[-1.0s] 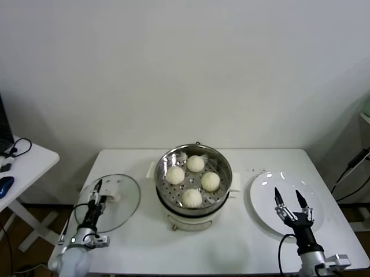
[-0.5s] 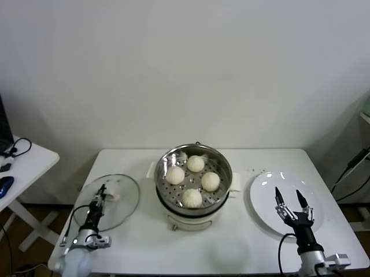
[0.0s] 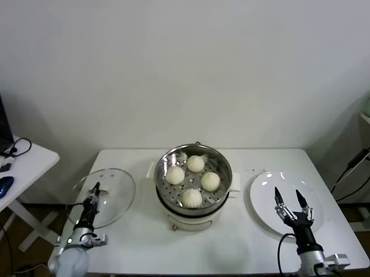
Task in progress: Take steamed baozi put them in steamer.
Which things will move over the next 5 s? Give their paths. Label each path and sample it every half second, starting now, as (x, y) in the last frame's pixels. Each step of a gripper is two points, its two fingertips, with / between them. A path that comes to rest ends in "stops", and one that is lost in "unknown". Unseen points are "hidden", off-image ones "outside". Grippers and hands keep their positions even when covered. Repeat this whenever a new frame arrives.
glass lid with white handle: (101, 199) (113, 188) (124, 178) (136, 167) (168, 167) (189, 170) (194, 172) (194, 174) stops
robot's left gripper: (97, 181)/(98, 182) (87, 161)/(88, 162) (97, 144)/(98, 146) (132, 145)/(133, 147) (167, 145)/(167, 147) (188, 147)/(188, 148) (194, 152)/(194, 154) (193, 155)/(193, 156) (194, 155)/(194, 157) (194, 156)/(195, 158) (193, 151)/(194, 159)
robot's right gripper: (294, 191)/(273, 189) (289, 196)/(267, 196) (285, 199)/(264, 199) (283, 202)/(261, 202) stops

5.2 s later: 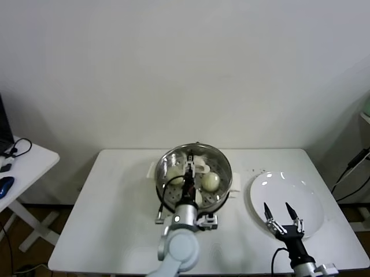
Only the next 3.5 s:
robot's left gripper: (191, 150)/(192, 162) (179, 147)/(182, 163) (163, 147)/(169, 163) (132, 148)/(148, 163) (106, 168)/(132, 176) (92, 189)/(117, 190) (89, 200)/(113, 199) (89, 202)/(112, 202)

